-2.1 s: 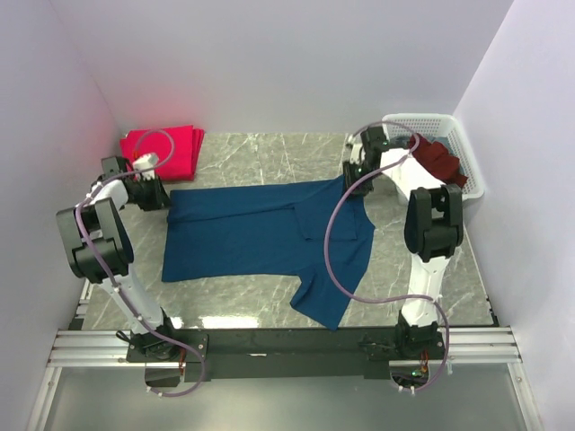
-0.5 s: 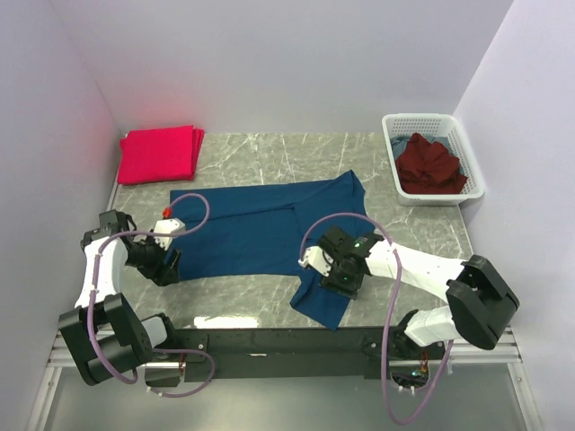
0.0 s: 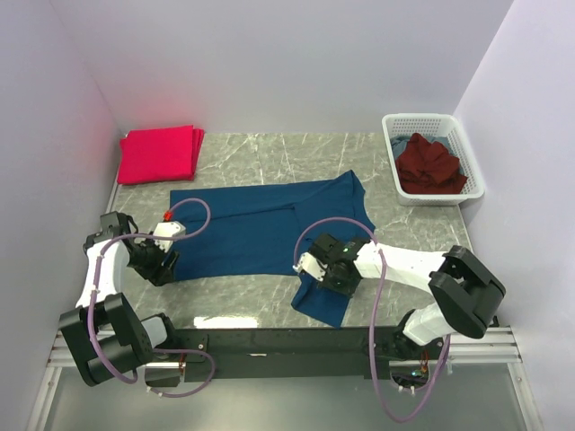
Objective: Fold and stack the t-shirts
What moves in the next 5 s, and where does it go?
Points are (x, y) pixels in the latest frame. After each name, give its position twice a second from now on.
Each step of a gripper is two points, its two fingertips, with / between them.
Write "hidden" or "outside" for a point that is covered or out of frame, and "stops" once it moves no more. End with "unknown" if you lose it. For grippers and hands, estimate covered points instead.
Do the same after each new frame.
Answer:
blue t-shirt: (279, 238) (279, 237) (279, 236) (279, 235) (279, 229) (277, 223) (275, 217) stops
robot's left gripper: (161, 268)/(173, 279) (162, 263)/(169, 276) (167, 271)/(171, 281) (168, 276)/(168, 276) (164, 253)/(164, 253) (163, 228)/(163, 228) (171, 226)/(171, 226) (170, 223)/(170, 223) (170, 224)/(170, 224) (165, 220)/(172, 224) (159, 237)/(172, 239)
robot's right gripper: (346, 292)/(346, 292) (345, 288)/(345, 288) (349, 283)/(349, 283) (350, 281)/(350, 281) (351, 253)/(351, 253) (348, 214)/(348, 214) (344, 202)/(344, 202) (339, 189)/(339, 189) (339, 186)/(339, 186) (337, 193)/(343, 184) (364, 207)/(373, 204)

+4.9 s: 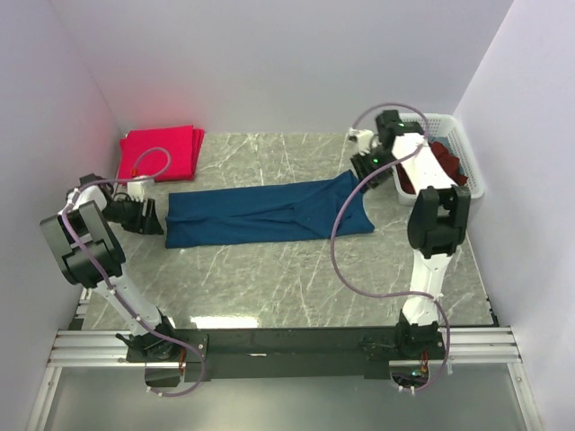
blue t-shirt: (273, 213) (273, 213) (273, 213) (272, 223) (273, 229) (274, 234) stops
robot's left gripper: (153, 229)/(164, 232) (163, 238)/(175, 238) (170, 242)/(173, 242) (165, 253)/(165, 253) (164, 266)/(165, 266) (161, 223)/(175, 233) (289, 246)/(291, 271) (323, 259)/(319, 283) (333, 264)/(330, 282) (336, 264)/(334, 276) (334, 263)/(332, 270)
robot's right gripper: (361, 193)/(370, 188) (356, 218)/(365, 216) (359, 232)/(362, 232) (369, 238)/(369, 238) (370, 258)/(370, 258) (365, 238)/(371, 236) (353, 240)/(359, 240) (351, 241)/(358, 242) (355, 241)/(356, 241) stops

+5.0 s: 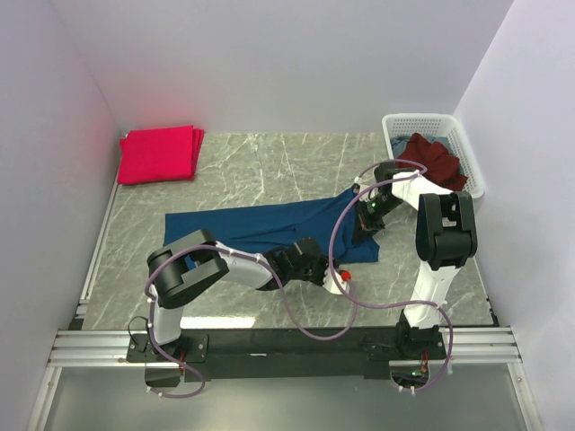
robot's left gripper: (334, 263)/(332, 270) (329, 258)/(329, 258) (312, 219)/(312, 219) (305, 205)/(305, 205) (305, 207)/(305, 207) (304, 218)/(304, 218) (302, 234)/(302, 242) (263, 222)/(266, 228) (212, 228)/(214, 230) (227, 262)/(228, 266) (242, 246)/(243, 252)
robot's right gripper: (353, 242)/(353, 242) (351, 240)/(351, 240) (346, 212)/(346, 212) (342, 206)/(342, 206) (343, 204)/(343, 204) (347, 215)/(347, 215) (351, 227)/(354, 228) (341, 224)/(343, 224) (329, 225)/(331, 225) (321, 184)/(323, 183) (341, 157)/(346, 156)

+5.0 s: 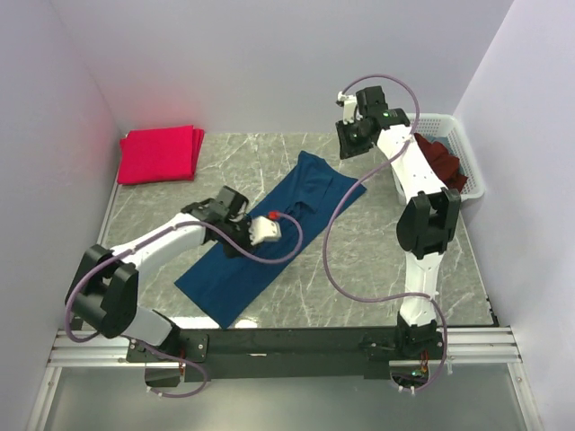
blue t-shirt: (269, 238) (270, 239) (299, 261) stops
robot's left gripper: (244, 248)/(245, 255) (257, 276)/(257, 279) (317, 306)/(317, 311) (284, 227)/(287, 230) (280, 185)/(286, 186) (288, 168)/(298, 169) (297, 166)/(306, 167) (296, 171)/(302, 172) (305, 173)/(305, 173) (311, 179)/(311, 179) (304, 172)/(304, 172)
robot's right gripper: (340, 158)/(345, 157) (346, 191)/(351, 191) (351, 186)/(355, 186) (335, 188)/(336, 188) (329, 191)/(330, 191) (324, 189)/(325, 190) (325, 194)/(326, 194) stops

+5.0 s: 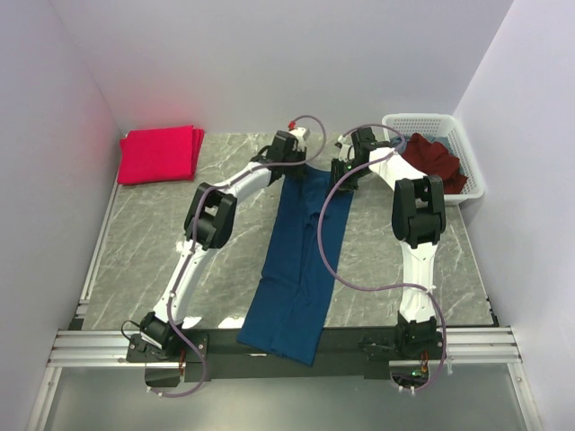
blue t-shirt: (299, 261) (291, 250) (291, 250) (291, 250) (290, 248) (289, 247) (288, 243) (285, 232) (280, 215) stops
robot's left gripper: (306, 173)/(306, 173) (279, 159)/(281, 159) (304, 166)/(311, 167) (281, 175)/(284, 175) (285, 210)/(286, 209) (262, 204)/(264, 202) (302, 187)/(303, 186) (294, 200)/(295, 200) (280, 172)/(283, 170) (257, 136)/(276, 141) (231, 183)/(245, 211)
robot's right gripper: (326, 197)/(328, 197) (324, 188)/(330, 189) (325, 189)/(331, 190) (312, 196)/(317, 197) (310, 201)/(313, 202) (305, 188)/(313, 190) (312, 179)/(320, 181) (322, 189)/(329, 192) (325, 191)/(332, 194) (332, 170)/(344, 165) (317, 214)/(325, 183)

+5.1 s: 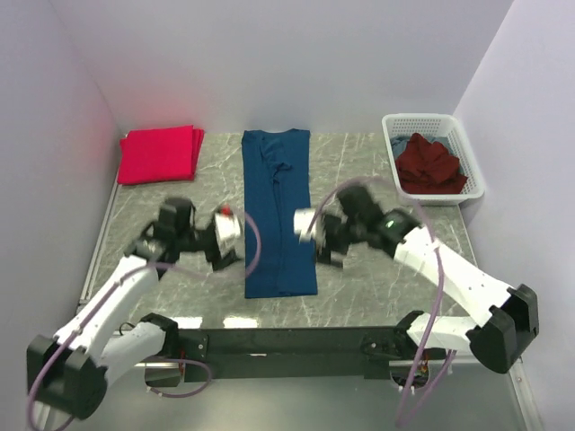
blue t-shirt: (279, 214) (279, 214) (279, 214) (279, 214) (279, 208) (279, 198) (279, 188) stops
robot's left gripper: (239, 232)/(245, 258) (258, 289)/(255, 306) (257, 289)/(254, 305) (256, 295)/(255, 299) (259, 287)/(259, 287) (252, 246)/(252, 246) (253, 199)/(253, 199) (250, 171)/(254, 185) (242, 209)/(245, 222) (249, 235)/(248, 249) (251, 235)/(251, 237)
robot's right gripper: (314, 261)/(313, 232) (314, 297)/(309, 282) (313, 298)/(307, 285) (311, 291)/(310, 290) (311, 286)/(311, 286) (311, 245)/(311, 245) (305, 194)/(305, 194) (305, 188)/(305, 174) (309, 212)/(309, 200) (313, 241)/(310, 229) (310, 232)/(310, 230)

